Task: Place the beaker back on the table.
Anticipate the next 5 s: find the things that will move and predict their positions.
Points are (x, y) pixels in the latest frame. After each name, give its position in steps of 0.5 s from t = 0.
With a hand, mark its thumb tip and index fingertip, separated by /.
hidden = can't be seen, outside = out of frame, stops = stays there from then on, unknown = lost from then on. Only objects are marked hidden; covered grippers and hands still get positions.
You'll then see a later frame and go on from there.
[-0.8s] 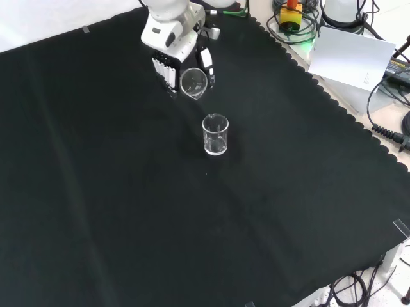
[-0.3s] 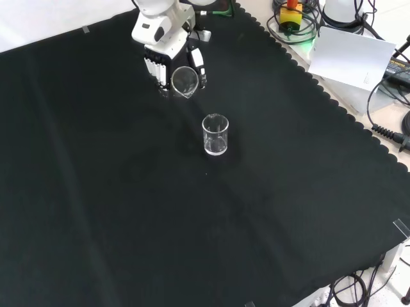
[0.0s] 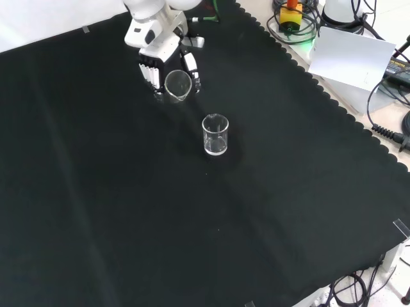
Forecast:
clear glass beaker: (177, 87) (164, 95) (162, 100) (161, 103) (161, 106) (160, 107) (161, 107) (158, 107) (153, 108) (151, 108) (149, 109)
five-fingered robot hand: (197, 91)/(160, 100) (184, 99)/(150, 108) (181, 103)/(148, 113) (181, 106)/(147, 115) (180, 108)/(147, 117) (181, 110)/(146, 118) (181, 111)/(147, 118) (178, 111)/(144, 118) (172, 113)/(138, 118) (170, 113)/(136, 119) (167, 112)/(131, 119)

